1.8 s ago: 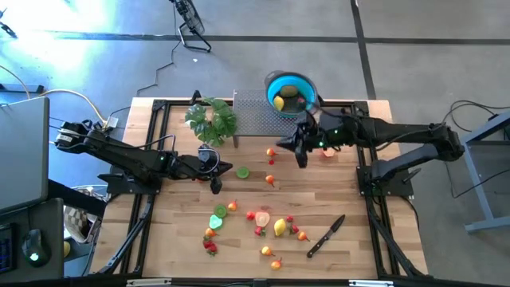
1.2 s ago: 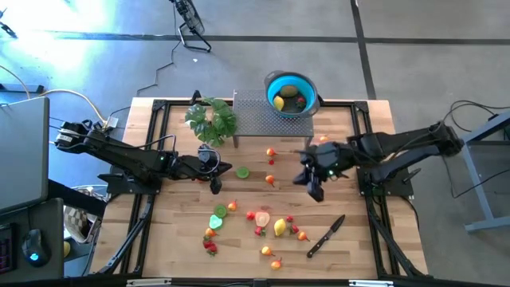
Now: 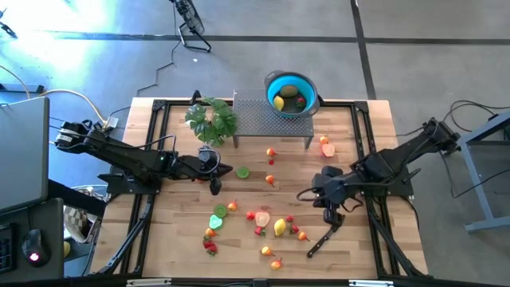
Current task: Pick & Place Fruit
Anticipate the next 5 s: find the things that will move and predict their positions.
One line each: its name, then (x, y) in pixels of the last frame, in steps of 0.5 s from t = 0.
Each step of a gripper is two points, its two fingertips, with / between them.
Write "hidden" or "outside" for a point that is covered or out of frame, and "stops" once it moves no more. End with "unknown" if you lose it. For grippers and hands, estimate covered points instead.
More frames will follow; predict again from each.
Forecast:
robot's right gripper: (315, 206)/(315, 206) (318, 214)/(318, 214) (321, 222)/(321, 222) (322, 222)/(322, 217) (322, 227)/(321, 213) (322, 228)/(320, 213) (327, 241)/(324, 228) (324, 249)/(321, 236) (323, 250)/(321, 238) (324, 251)/(321, 238) (324, 248)/(323, 242)

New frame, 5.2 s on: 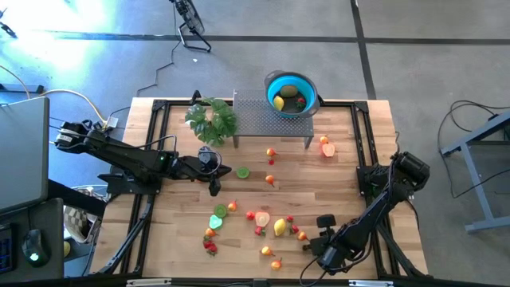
black knife: (328, 238) (328, 238) (325, 238) (304, 222) (290, 207) (279, 188) (269, 168) (260, 149) (255, 131) (257, 118) (260, 108)
robot's left gripper: (232, 170)/(232, 170) (232, 170)/(232, 170) (232, 170)/(232, 170) (231, 170)/(231, 170) (231, 169)/(231, 169) (231, 169)/(231, 169) (224, 164)/(224, 164) (213, 163)/(213, 163) stops
robot's right gripper: (324, 247)/(323, 243) (325, 247)/(324, 244) (321, 244)/(321, 241) (297, 220)/(297, 218) (284, 208)/(284, 205) (277, 199)/(277, 196) (264, 174)/(265, 171) (257, 146)/(259, 144) (249, 124)/(251, 122) (256, 100)/(258, 99) (254, 105)/(256, 104)

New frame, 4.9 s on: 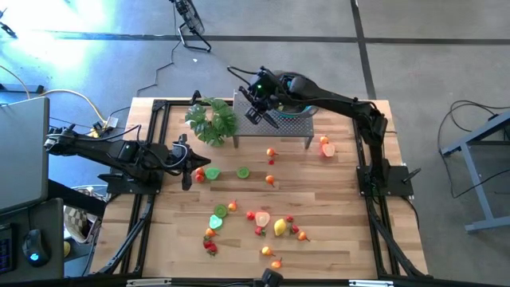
black knife: (259, 108) (262, 110) (261, 116) (263, 120) stops
robot's right gripper: (254, 104)/(255, 102) (257, 108)/(258, 106) (255, 115)/(256, 113) (256, 120)/(257, 118) (253, 121)/(255, 114) (252, 115)/(252, 114) (254, 124)/(254, 124) (270, 126)/(270, 126) (284, 134)/(284, 134) (279, 161)/(279, 161) (270, 184)/(270, 184)

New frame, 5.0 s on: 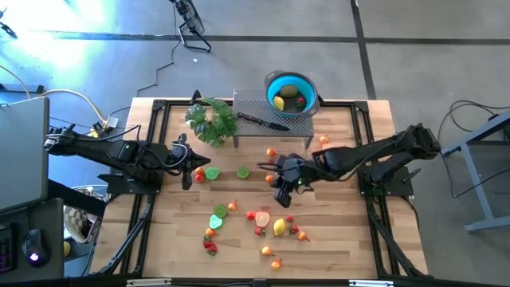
robot's right gripper: (270, 184)/(270, 184) (266, 184)/(266, 184) (259, 179)/(259, 179) (262, 175)/(265, 171) (265, 174)/(271, 167) (268, 176)/(273, 170) (263, 175)/(265, 172) (266, 179)/(268, 176) (265, 180)/(273, 174) (264, 184)/(273, 177) (264, 182)/(271, 177)

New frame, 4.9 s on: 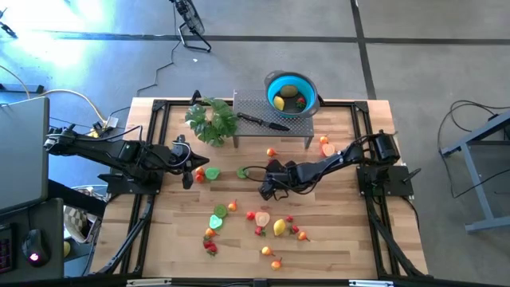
orange-yellow cherry: hidden hidden hidden (262, 176) (261, 164) (271, 126) (278, 93) (282, 92) hidden (292, 110) (292, 110)
robot's right gripper: (264, 182)/(271, 177) (265, 181)/(270, 178) (266, 181)/(270, 178) (264, 181)/(268, 178) (254, 171)/(257, 167) (268, 126)/(272, 122) (274, 90)/(279, 87) (281, 93)/(285, 91) (287, 92)/(292, 89) (285, 93)/(293, 89) (283, 89)/(289, 85)

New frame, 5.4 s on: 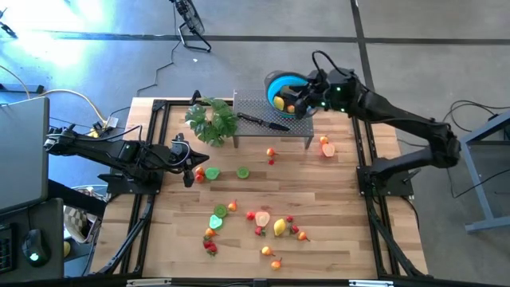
robot's left gripper: (209, 158)/(209, 158) (209, 158)/(209, 158) (212, 156)/(212, 156) (212, 157)/(212, 157) (213, 160)/(213, 160) (216, 162)/(216, 162) (217, 173)/(217, 173) (217, 175)/(217, 175) (206, 168)/(211, 177) (204, 166)/(211, 179) (201, 166)/(209, 179)
robot's right gripper: (284, 94)/(289, 89) (290, 100)/(293, 94) (294, 123)/(293, 118) (294, 142)/(295, 137) (293, 143)/(294, 137) (292, 142)/(294, 136) (292, 142)/(294, 135) (292, 138)/(294, 132) stops

